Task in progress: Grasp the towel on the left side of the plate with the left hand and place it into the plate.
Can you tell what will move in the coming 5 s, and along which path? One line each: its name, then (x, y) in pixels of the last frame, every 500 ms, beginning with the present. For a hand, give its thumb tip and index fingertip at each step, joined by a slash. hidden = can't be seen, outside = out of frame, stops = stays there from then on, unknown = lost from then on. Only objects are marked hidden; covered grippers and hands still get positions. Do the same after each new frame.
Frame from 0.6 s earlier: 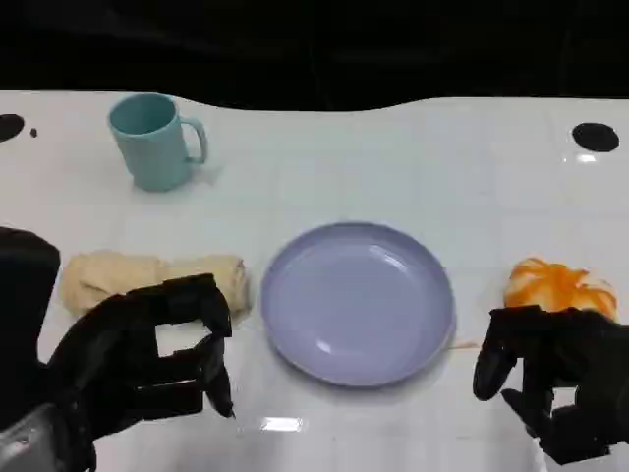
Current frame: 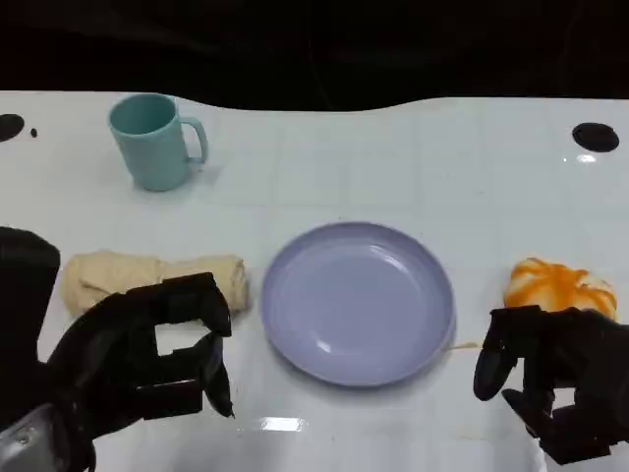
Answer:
rolled beige towel: (154, 286) (154, 286) (154, 286) (154, 286) (153, 286) (151, 286) (158, 281) (200, 253) (241, 226) (281, 236) (319, 255)
left robot hand: (216, 336)/(227, 333) (213, 327)/(237, 312) (205, 313)/(241, 284) (178, 283)/(220, 233) (166, 276)/(207, 224) (163, 286)/(197, 243) (168, 291)/(197, 254) (201, 273)/(235, 229) (234, 256)/(273, 204) (260, 264)/(311, 207) (284, 278)/(348, 217)
right robot hand: (503, 391)/(482, 397) (500, 390)/(478, 396) (496, 389)/(475, 395) (491, 389)/(469, 395) (488, 389)/(466, 396) (488, 390)/(466, 397) (488, 391)/(465, 398) stops

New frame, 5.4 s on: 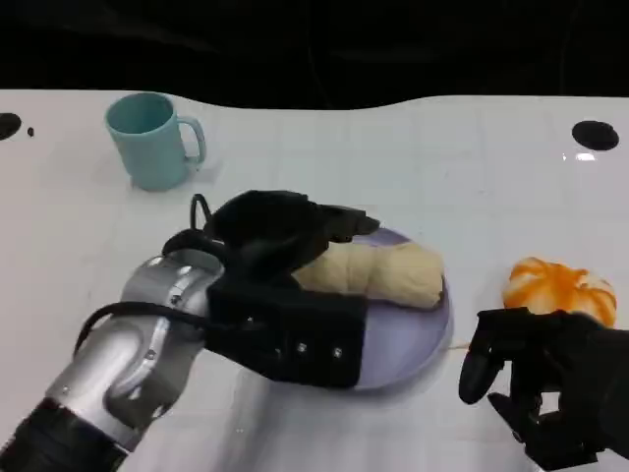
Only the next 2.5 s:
left robot hand: (304, 289)/(378, 225) (279, 299)/(332, 254) (254, 308)/(286, 283) (232, 318)/(244, 309) (221, 328)/(225, 322) (214, 336)/(218, 331)

